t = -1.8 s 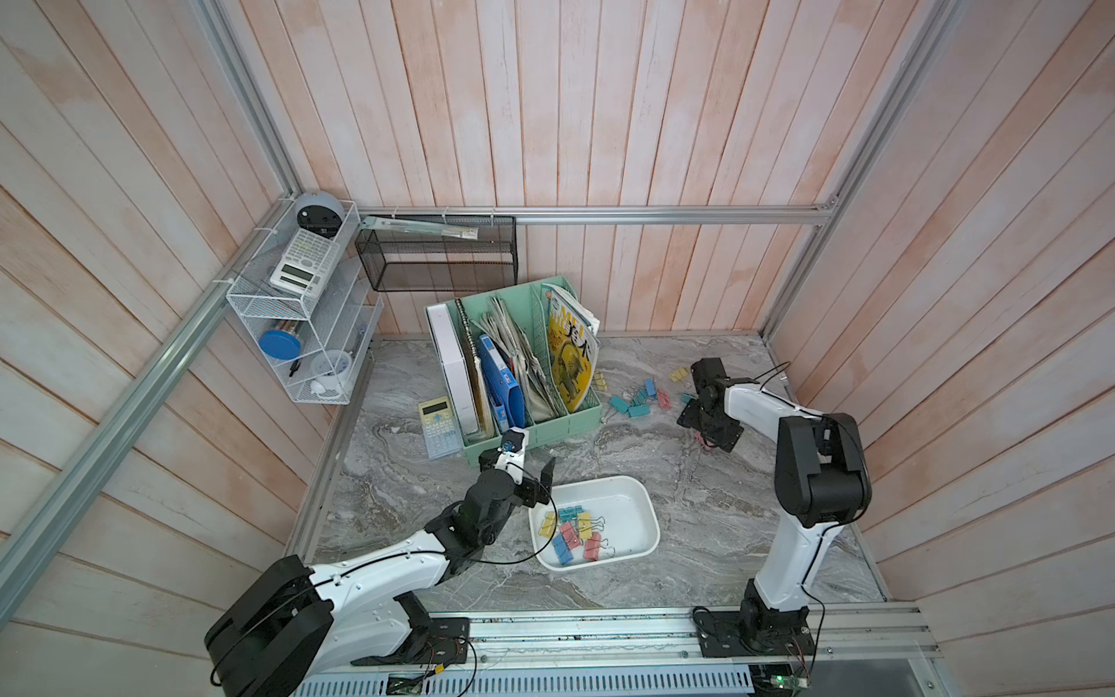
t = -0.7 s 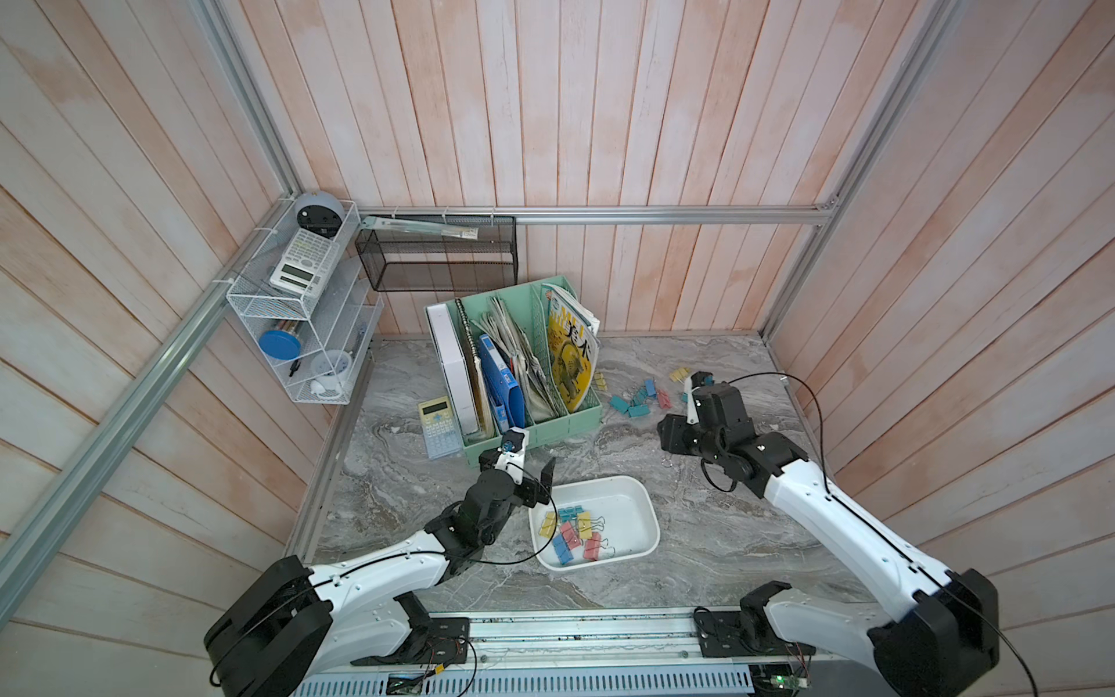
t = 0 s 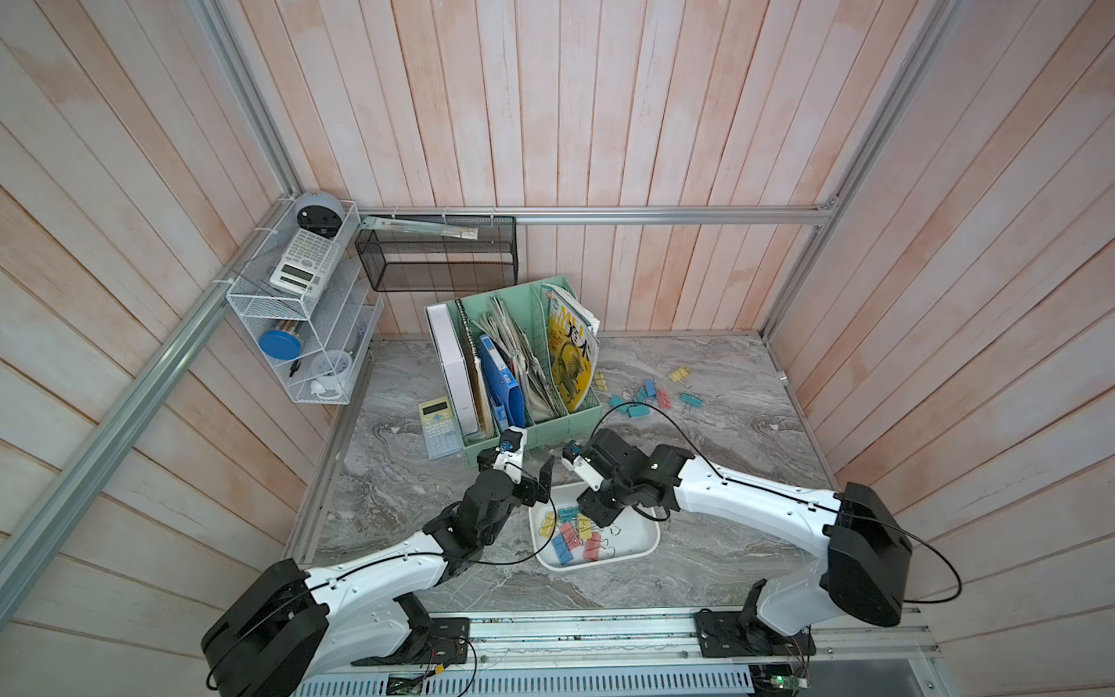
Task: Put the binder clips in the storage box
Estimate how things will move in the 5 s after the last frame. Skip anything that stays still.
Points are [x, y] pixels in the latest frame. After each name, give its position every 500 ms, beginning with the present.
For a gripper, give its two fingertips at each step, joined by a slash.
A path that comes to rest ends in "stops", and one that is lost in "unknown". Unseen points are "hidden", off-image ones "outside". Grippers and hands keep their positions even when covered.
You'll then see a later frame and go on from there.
teal binder clip: [639, 397] [639, 397] [639, 397] [639, 397] hidden hidden hidden hidden [606, 498] [598, 501] [591, 505]
robot's left gripper: [509, 445]/[552, 458] [482, 445]/[529, 451] [484, 443]/[530, 450] [491, 445]/[536, 454] stops
robot's right gripper: [581, 511]/[597, 493] [551, 514]/[566, 498] [541, 515]/[565, 494] [627, 409]/[651, 413] [623, 400]/[654, 402] [622, 413]/[650, 412] [631, 419]/[650, 418] [646, 431]/[667, 433] [606, 506]/[626, 508] [590, 502]/[610, 505] [596, 475]/[632, 478]

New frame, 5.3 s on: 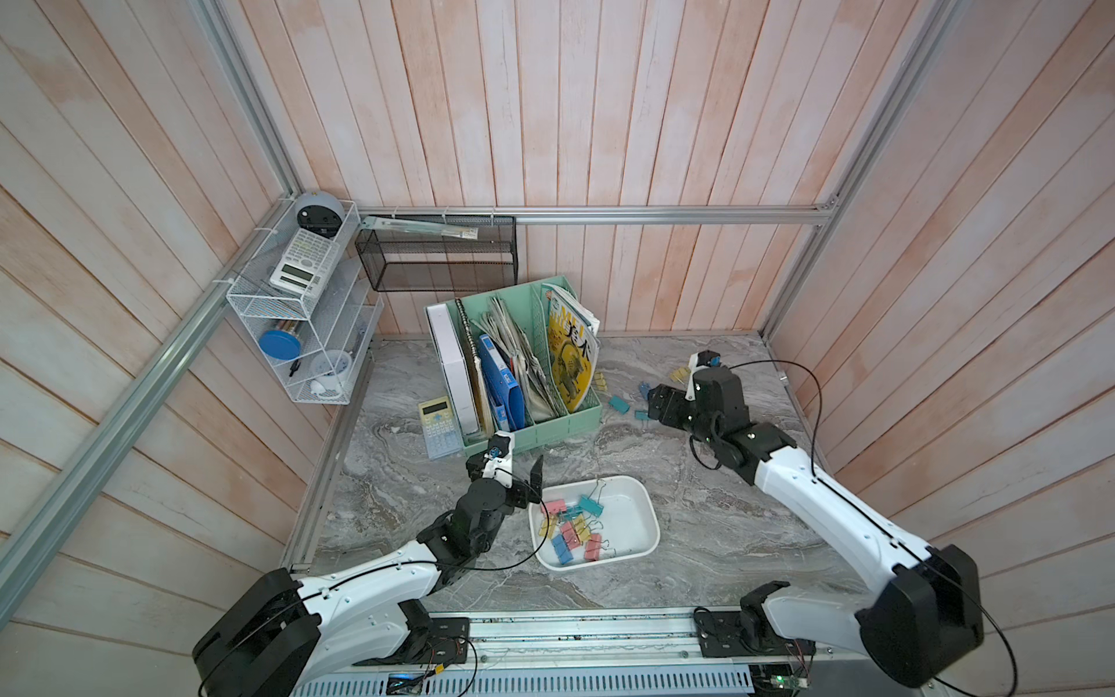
teal binder clip: [645, 415] [645, 415] [643, 413] [640, 407] [617, 465] [610, 520] [608, 530] stops
robot's right gripper: [648, 394]/[681, 404] [639, 406]/[652, 428] [640, 409]/[642, 413] [644, 416]/[645, 416] [616, 487]/[617, 487] [615, 532]/[616, 532] [612, 520]/[626, 518] [655, 413]/[680, 416] [648, 396]/[670, 393] [653, 394]/[670, 390] [662, 392]/[663, 392]

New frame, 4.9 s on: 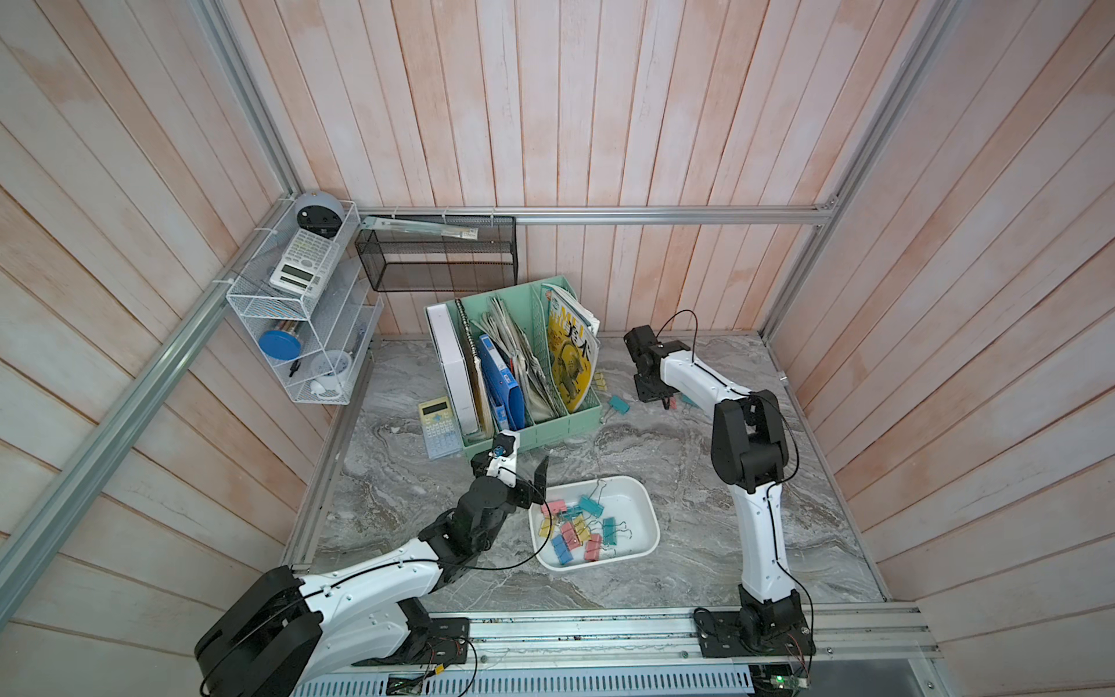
pink binder clip: [666, 401] hidden [624, 439] [617, 445] [616, 450] [617, 455] hidden hidden [606, 526] stops
robot's left gripper: [503, 446]/[547, 458] [504, 446]/[548, 459] [571, 413]/[586, 413] [593, 432]/[605, 431] [610, 441]/[610, 441] [619, 474]/[620, 474] [602, 509]/[603, 509] [575, 481]/[590, 482] [494, 454]/[525, 456] [494, 447]/[537, 454] [494, 447]/[537, 455]
robot's right gripper: [662, 392]/[663, 392] [679, 394]/[680, 394] [644, 435]/[645, 435] [626, 447]/[627, 447] [626, 449]/[627, 449] [642, 451]/[680, 454] [675, 450]/[701, 469] [662, 432]/[691, 446] [622, 402]/[650, 406] [609, 404]/[634, 404] [608, 411]/[627, 408]

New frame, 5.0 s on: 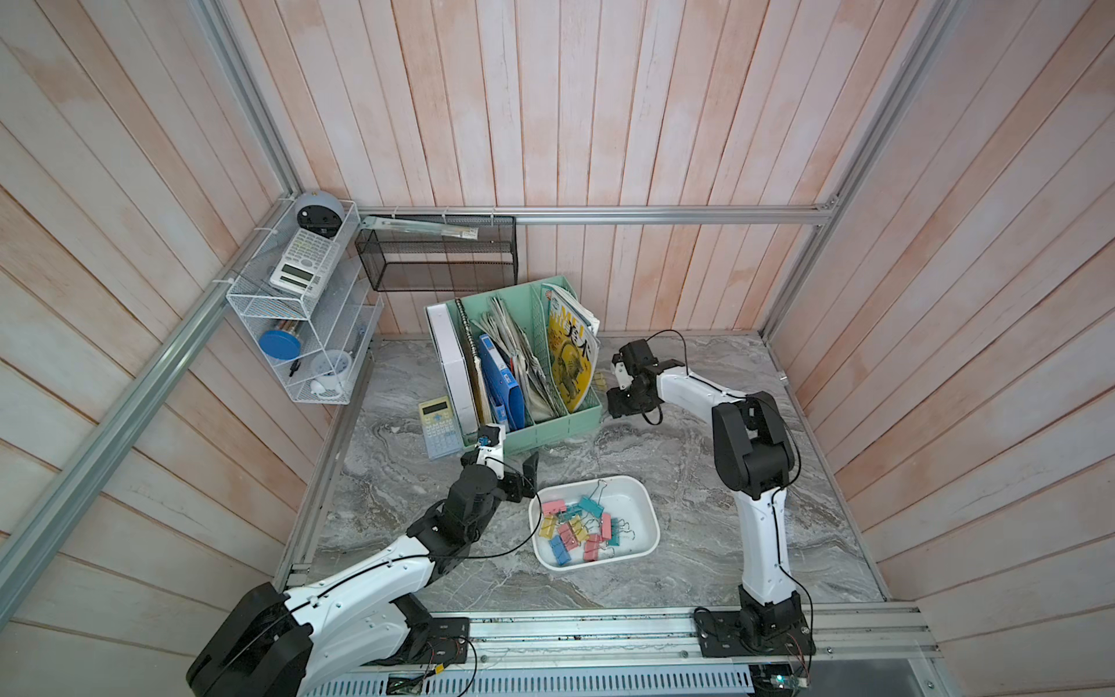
robot's left gripper: [494, 447]/[537, 455] [494, 447]/[537, 455] [521, 444]/[561, 456] [520, 446]/[561, 460] [520, 446]/[560, 460] [520, 446]/[560, 460] [519, 446]/[560, 460] [519, 446]/[560, 460] [519, 446]/[560, 460] [524, 447]/[564, 458] [575, 416]/[608, 416]
robot's right gripper: [608, 411]/[627, 408] [615, 413]/[625, 410] [627, 431]/[647, 427] [622, 429]/[638, 425] [627, 426]/[636, 424] [625, 426]/[639, 424] [620, 428]/[638, 426] [616, 422]/[635, 420] [617, 431]/[630, 428] [626, 433]/[637, 431] [632, 434]/[643, 433]

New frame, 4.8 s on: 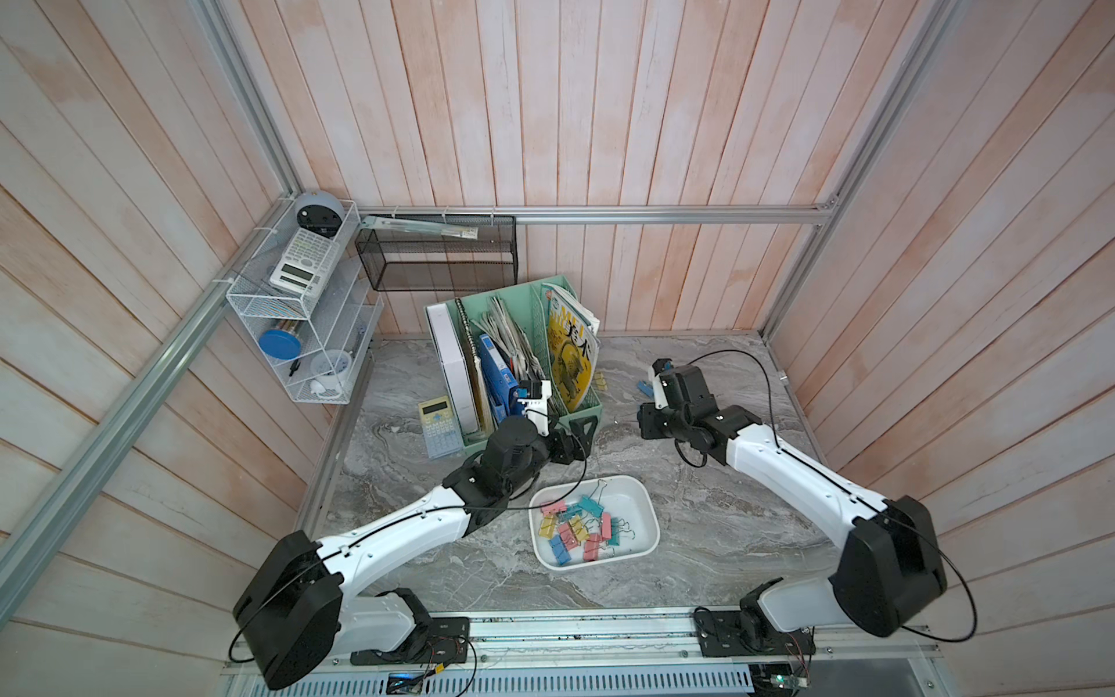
teal binder clip: hidden [620, 443] [619, 450] hidden hidden [617, 504] stops
robot's left gripper: [559, 418]/[596, 421] [591, 434]/[608, 433] [609, 440]/[610, 440] [604, 466]/[605, 466] [620, 490]/[622, 491] [522, 426]/[547, 427] [487, 444]/[528, 445] stops
robot's right gripper: [638, 417]/[649, 417] [618, 446]/[629, 445] [615, 453]/[626, 452] [635, 447]/[663, 448] [670, 452]/[698, 461] [651, 423]/[677, 426] [636, 391]/[654, 385] [635, 385]/[644, 380] [644, 384]/[645, 383] [673, 414]/[675, 413] [651, 482]/[653, 482]

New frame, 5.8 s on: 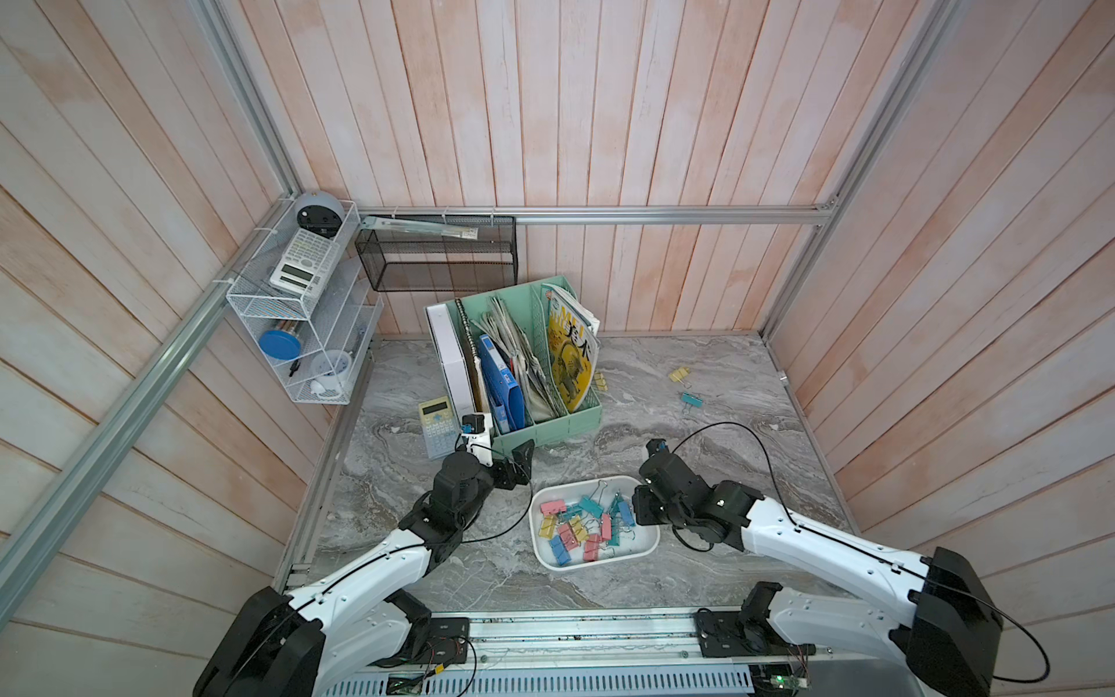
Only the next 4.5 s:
teal binder clip: [690, 399] hidden [690, 399] [689, 400] [679, 409] [659, 427] hidden hidden [624, 531] [624, 531]
robot's right gripper: [633, 499]/[645, 499] [682, 396]/[699, 399] [691, 399]/[709, 417] [688, 389]/[693, 402] [693, 405]/[693, 406] [670, 428]/[671, 429] [647, 518]/[648, 517] [631, 519]/[635, 518] [646, 447]/[661, 446] [691, 357]/[706, 369]

